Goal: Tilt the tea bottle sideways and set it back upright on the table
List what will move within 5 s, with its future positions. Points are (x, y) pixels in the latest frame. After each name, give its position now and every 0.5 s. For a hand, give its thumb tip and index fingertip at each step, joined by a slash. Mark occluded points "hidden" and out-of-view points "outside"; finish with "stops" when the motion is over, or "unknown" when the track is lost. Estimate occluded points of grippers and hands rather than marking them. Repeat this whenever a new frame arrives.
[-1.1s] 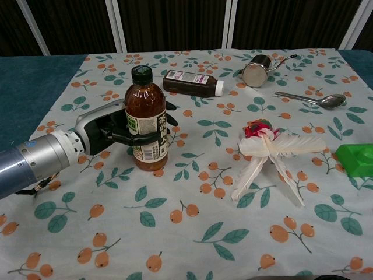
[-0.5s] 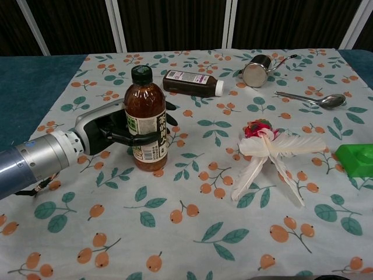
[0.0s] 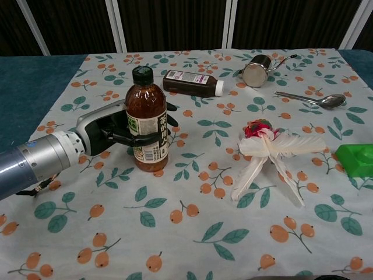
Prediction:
tea bottle with green cap: (147, 122) (150, 110) (153, 76) (150, 47) (145, 24) (122, 18) (128, 60) (133, 42) (107, 14) (97, 24) (109, 61)
five-fingered robot hand: (161, 136)/(177, 108) (163, 129)/(180, 98) (161, 100)/(184, 61) (146, 47)/(178, 23) (136, 0)/(172, 0) (104, 19)/(143, 11) (139, 91)/(167, 51) (147, 75)/(174, 30) (91, 0)/(127, 0) (85, 30)/(121, 16) (126, 86)/(153, 52)

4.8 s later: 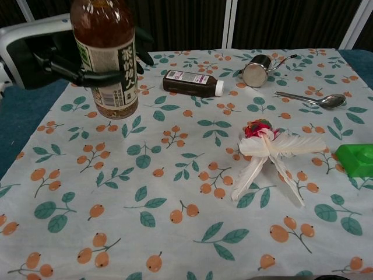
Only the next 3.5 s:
tea bottle with green cap: (107, 50) (111, 78) (104, 105) (100, 122) (95, 136) (91, 139) stops
five-fingered robot hand: (125, 75)/(153, 40) (128, 102)/(154, 69) (118, 125)/(143, 95) (115, 140)/(136, 109) (109, 154)/(130, 115) (81, 168)/(105, 110) (36, 166)/(65, 101) outside

